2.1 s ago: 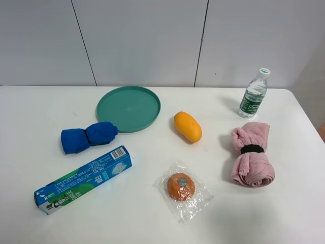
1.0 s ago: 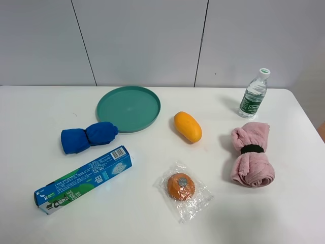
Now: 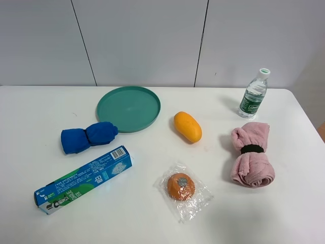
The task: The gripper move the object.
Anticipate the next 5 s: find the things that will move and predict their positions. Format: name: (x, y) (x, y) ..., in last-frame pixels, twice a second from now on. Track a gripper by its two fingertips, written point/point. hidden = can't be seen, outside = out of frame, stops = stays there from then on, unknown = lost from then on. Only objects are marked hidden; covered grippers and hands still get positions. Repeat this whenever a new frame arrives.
black robot gripper: outside outside outside outside outside outside (54, 113)/(55, 106) (69, 124)/(67, 116) (85, 136)/(78, 126) (91, 143)/(83, 131) (93, 148)/(84, 133)

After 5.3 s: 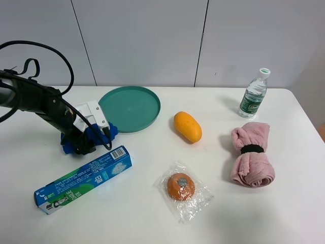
rolled blue towel: (89, 137) (86, 136) (90, 107) (94, 77) (116, 77) (147, 99) (164, 133) (163, 146) (163, 155) stops
black robot gripper: (93, 150)/(85, 134) (88, 149)/(83, 135) (96, 119)/(88, 107) (105, 89)/(93, 79) (128, 88)/(115, 79) (158, 112)/(145, 102) (175, 148)/(162, 135) (174, 158)/(162, 145) (173, 164)/(163, 150) (172, 162)/(164, 148) (160, 146)/(157, 133)

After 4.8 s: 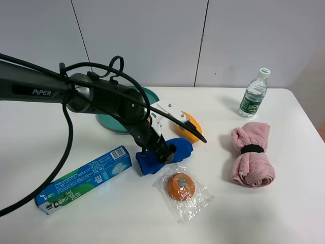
black robot gripper: (171, 160)/(165, 147) (145, 125)/(145, 111) (93, 108)/(92, 96) (35, 104)/(34, 96) (3, 125)/(2, 116) outside outside outside outside outside outside

